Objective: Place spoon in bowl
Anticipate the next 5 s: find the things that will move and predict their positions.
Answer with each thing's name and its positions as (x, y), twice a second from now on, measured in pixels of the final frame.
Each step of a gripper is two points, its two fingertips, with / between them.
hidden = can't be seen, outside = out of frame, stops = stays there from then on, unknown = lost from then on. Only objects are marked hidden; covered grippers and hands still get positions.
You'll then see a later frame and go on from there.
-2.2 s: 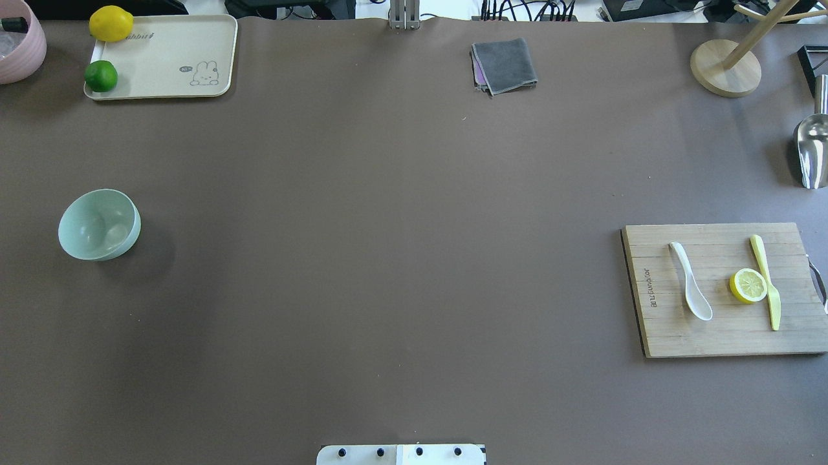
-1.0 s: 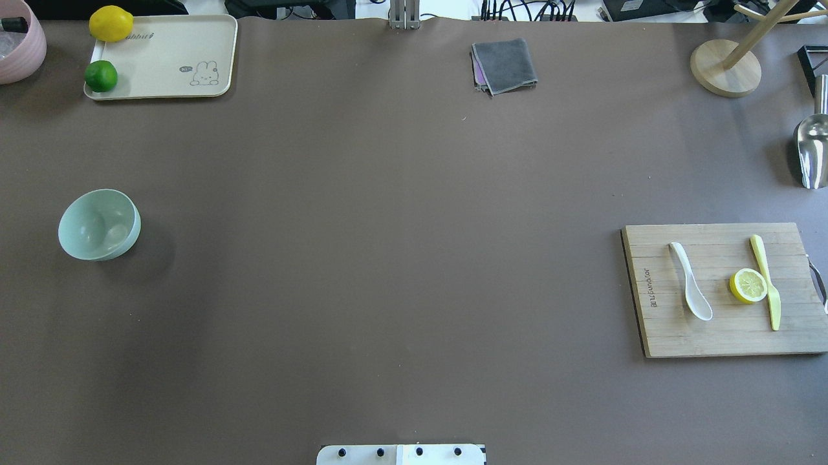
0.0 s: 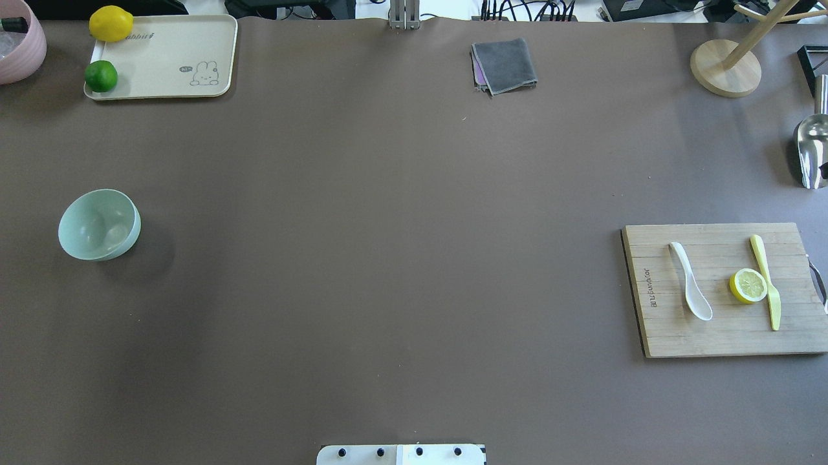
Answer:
light green bowl: (100, 225) (100, 225) (100, 225) (100, 225) (100, 225) (100, 225) (108, 222) (155, 205) (262, 209) (350, 239) (376, 258)
robot's left gripper: outside outside outside (3, 201)/(46, 208) (45, 206)/(82, 214) (61, 210)/(92, 218) (80, 215)/(82, 215) (117, 200)/(119, 200) (231, 211)/(233, 211) (312, 245)/(314, 245) (337, 263)/(339, 263)
robot's right gripper: (824, 173)/outside (798, 180)/outside (777, 192)/(826, 186) (769, 199)/(817, 191) (767, 201)/(814, 194) (764, 202)/(811, 194) (756, 206)/(803, 198) (718, 222)/(766, 214) (677, 245)/(725, 238) (664, 259)/(708, 253) (663, 268)/(702, 262)

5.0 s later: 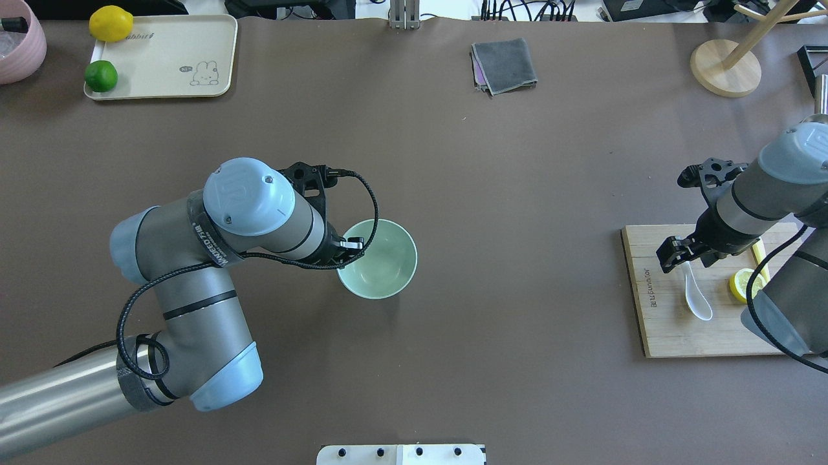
light green bowl: (378, 260) (385, 269) (393, 278) (400, 280) stops
white ceramic spoon: (692, 284) (692, 284) (692, 284) (692, 284) (686, 276) (649, 259) (569, 245) (451, 277) (430, 278) (416, 277) (402, 275)
robot's left gripper: (338, 263)/(340, 263) (349, 273)/(352, 273) (354, 282)/(356, 282) (361, 284)/(363, 284) (362, 286)/(366, 286) (342, 285)/(380, 283) (262, 249)/(312, 251) (151, 211)/(198, 222) (131, 208)/(178, 220) stops
robot's right gripper: (663, 268)/(702, 262) (666, 270)/(699, 265) (670, 270)/(693, 267) (678, 270)/(686, 269) (672, 263)/(680, 261) (651, 237)/(660, 236) (560, 224)/(569, 225) (447, 250)/(456, 251) (419, 257)/(428, 258) (410, 252)/(419, 253) (398, 253)/(412, 255)

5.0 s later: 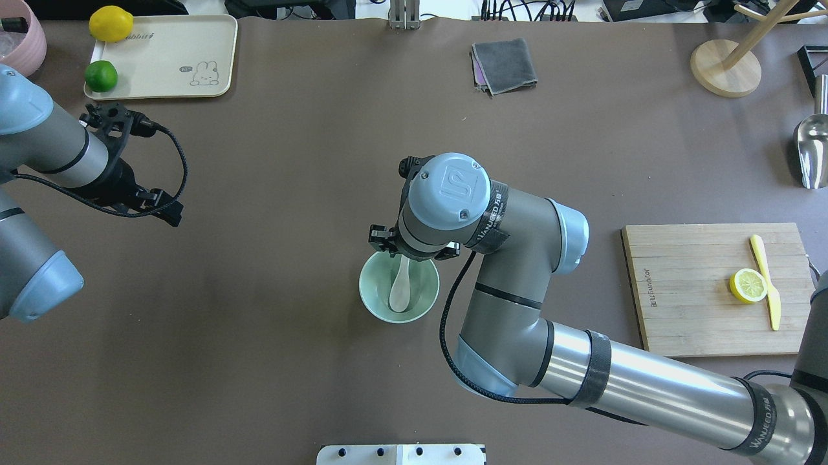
robot's left gripper: (131, 209)/(177, 221) (123, 201)/(171, 213) (59, 178)/(107, 190) outside/(5, 194) outside outside outside outside outside outside outside
robot's right gripper: (397, 253)/(415, 255) (432, 223)/(482, 231) (577, 174)/(625, 173) (722, 152)/(768, 144) (820, 157)/outside outside stops

